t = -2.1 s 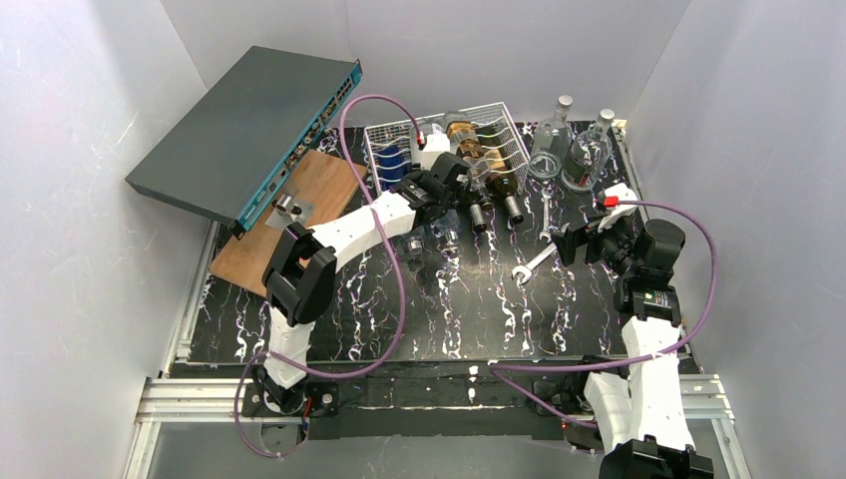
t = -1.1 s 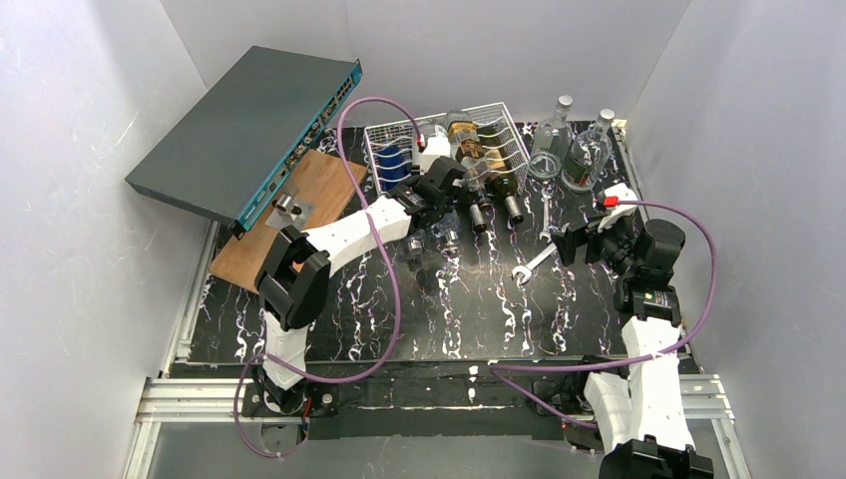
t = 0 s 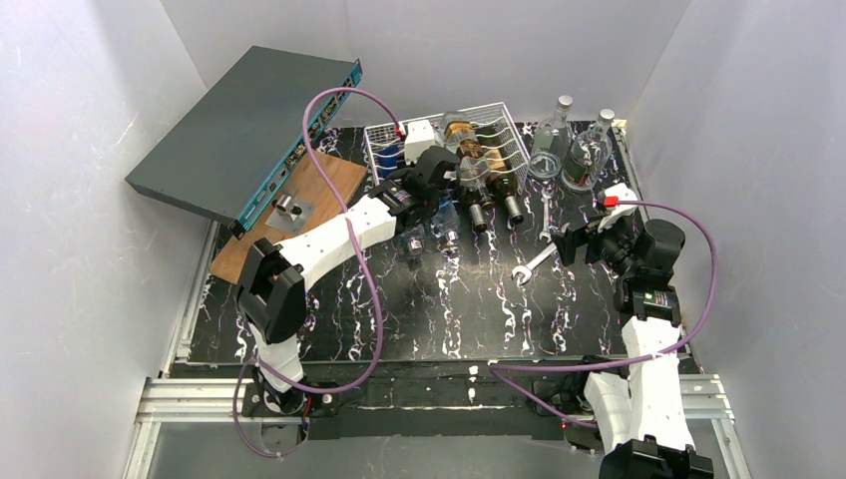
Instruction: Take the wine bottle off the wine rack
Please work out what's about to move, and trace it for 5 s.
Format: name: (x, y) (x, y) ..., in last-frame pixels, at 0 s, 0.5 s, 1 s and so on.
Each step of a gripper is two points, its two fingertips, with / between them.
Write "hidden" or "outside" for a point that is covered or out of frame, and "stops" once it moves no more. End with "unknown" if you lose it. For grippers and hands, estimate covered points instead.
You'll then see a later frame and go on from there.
robot's left gripper: (418, 179)/(430, 177) (418, 191)/(431, 189) (424, 197)/(436, 195) (428, 204)/(443, 200) (426, 211)/(446, 202) (429, 211)/(444, 200) (430, 215)/(449, 202) (432, 213)/(451, 204) (438, 209)/(447, 205) (430, 208)/(441, 205) (427, 205)/(437, 204)

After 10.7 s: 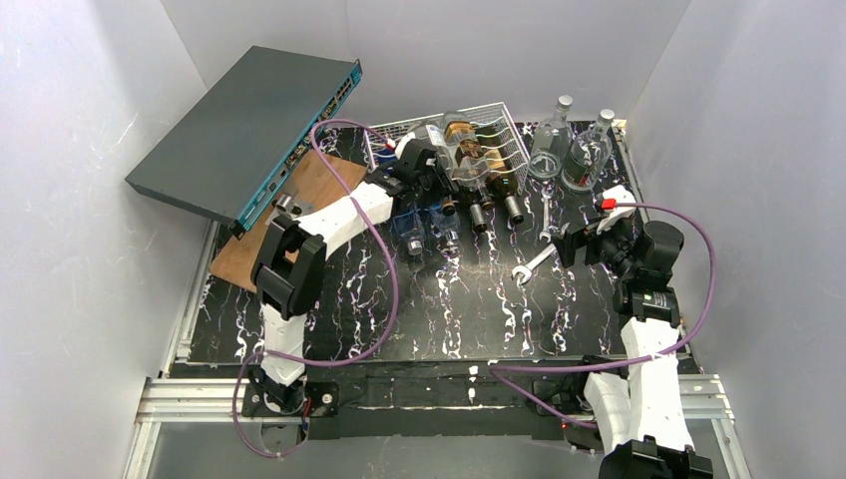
clear round bottle with white label: (435, 156) (433, 157) (430, 158) (427, 161) (420, 165) (413, 169) (409, 171) (404, 185) (406, 212) (413, 241) (422, 266)
robot's left gripper: (439, 196)/(452, 188) (433, 194)/(446, 188) (421, 196)/(436, 194) (415, 201)/(430, 200) (407, 206)/(422, 204) (403, 212)/(418, 210) (398, 213)/(413, 212) (390, 233)/(405, 232) (392, 258)/(406, 257) (396, 288)/(410, 287) (407, 316)/(422, 313)
robot's right gripper: (553, 235)/(589, 219) (553, 235)/(589, 219) (553, 235)/(589, 219) (553, 235)/(589, 219) (553, 235)/(589, 219) (553, 235)/(589, 220) (553, 235)/(589, 220) (551, 236)/(587, 220) (542, 245)/(574, 223) (527, 267)/(548, 235) (505, 290)/(512, 252)

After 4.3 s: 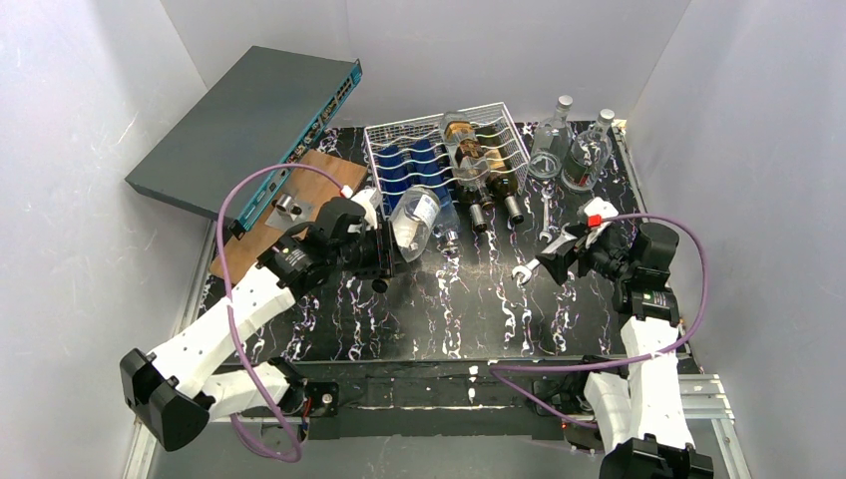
clear round bottle with white label: (410, 229) (418, 258) (428, 280) (442, 287) (450, 282) stops
robot's left gripper: (393, 268)/(408, 267) (400, 300)/(414, 299) (409, 318)/(424, 315) (423, 318)/(439, 313) (434, 316)/(449, 310) (443, 311)/(466, 302) (446, 302)/(478, 289) (451, 286)/(484, 275) (428, 274)/(452, 280) (388, 273)/(415, 285) (379, 279)/(406, 288)
robot's right gripper: (537, 253)/(565, 227) (521, 273)/(539, 239) (494, 302)/(496, 263) (471, 313)/(463, 273) (460, 310)/(454, 270) (461, 311)/(456, 271) (466, 305)/(462, 265) (475, 304)/(473, 265) (491, 299)/(489, 259) (482, 277)/(478, 236) (452, 277)/(444, 239)

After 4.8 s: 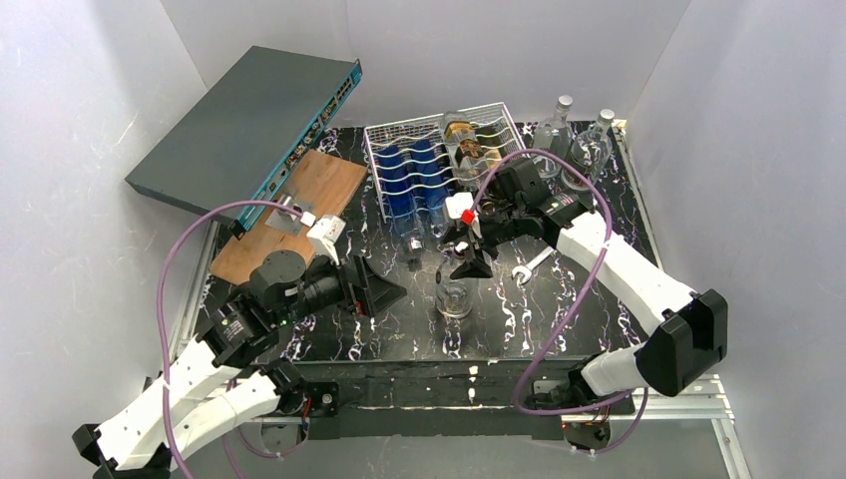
clear round bottle with white label: (456, 284) (456, 284) (491, 275) (531, 260) (578, 229) (602, 208) (611, 194) stops
robot's left gripper: (378, 280)/(406, 289) (376, 284)/(403, 291) (375, 286)/(402, 292) (372, 287)/(398, 294) (370, 290)/(397, 298) (370, 294)/(397, 302) (370, 295)/(397, 302) (372, 297)/(398, 304) (374, 302)/(400, 308) (378, 306)/(403, 310) (379, 308)/(404, 310)
robot's right gripper: (450, 276)/(442, 241) (448, 269)/(445, 251) (473, 261)/(473, 247) (524, 231)/(528, 218) (582, 193)/(592, 185) (622, 168)/(636, 165) (626, 156)/(639, 154) (623, 137)/(659, 128) (620, 127)/(662, 112) (585, 154)/(617, 133) (495, 210)/(516, 182)

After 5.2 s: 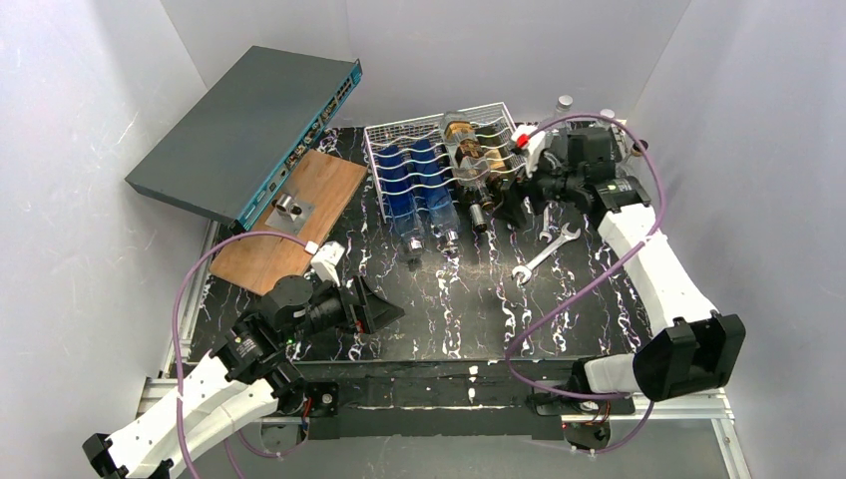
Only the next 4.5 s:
robot's right gripper: (493, 212)/(513, 184) (475, 210)/(499, 188) (470, 197)/(502, 185) (466, 195)/(495, 185) (468, 189)/(489, 184) (469, 187)/(486, 182) (468, 186)/(486, 182) (468, 187)/(482, 184) (470, 186)/(484, 183) (476, 193)/(489, 190)

